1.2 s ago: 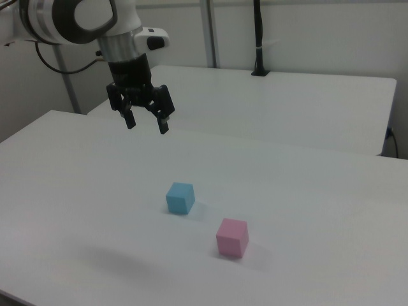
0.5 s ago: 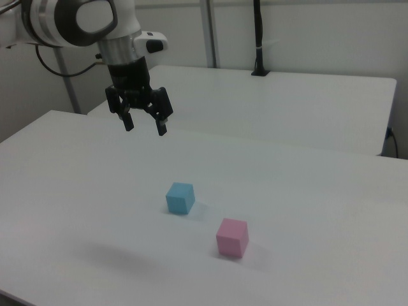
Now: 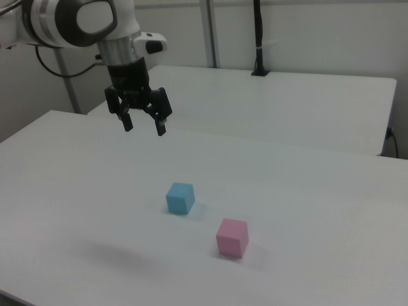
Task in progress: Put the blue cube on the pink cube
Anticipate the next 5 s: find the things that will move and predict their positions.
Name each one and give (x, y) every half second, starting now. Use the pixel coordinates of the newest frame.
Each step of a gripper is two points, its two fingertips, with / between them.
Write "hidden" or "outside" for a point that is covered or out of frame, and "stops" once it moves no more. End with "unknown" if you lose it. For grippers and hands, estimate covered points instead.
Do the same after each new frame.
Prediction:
blue cube: (180, 198) (180, 198) (180, 198) (180, 198) (180, 198) (180, 198) (180, 198) (180, 198) (180, 197) (190, 195) (202, 192)
gripper: (162, 134)/(132, 131) (157, 132)/(127, 129) (156, 134)/(126, 131) (161, 146)/(132, 143) (176, 168)/(147, 166) (185, 187)/(159, 184) (186, 195)/(161, 191) (190, 196)/(165, 193) (189, 201)/(172, 199) (187, 184)/(171, 181) (199, 177)/(180, 175)

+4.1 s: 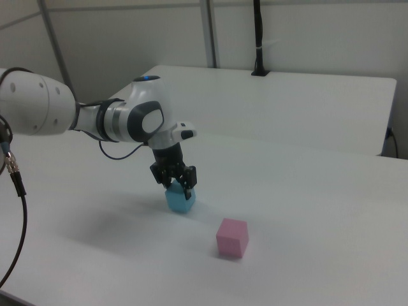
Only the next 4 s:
blue cube: (180, 197) (192, 194) (204, 191) (216, 191) (227, 207) (229, 214) (227, 218) stops
gripper: (189, 199)/(173, 197) (188, 179)/(171, 177) (203, 180)/(183, 177) (231, 195)/(209, 193) (244, 211)/(223, 209) (239, 223)/(219, 220) (246, 220)/(212, 216) (237, 205)/(204, 198) (197, 163)/(170, 153)

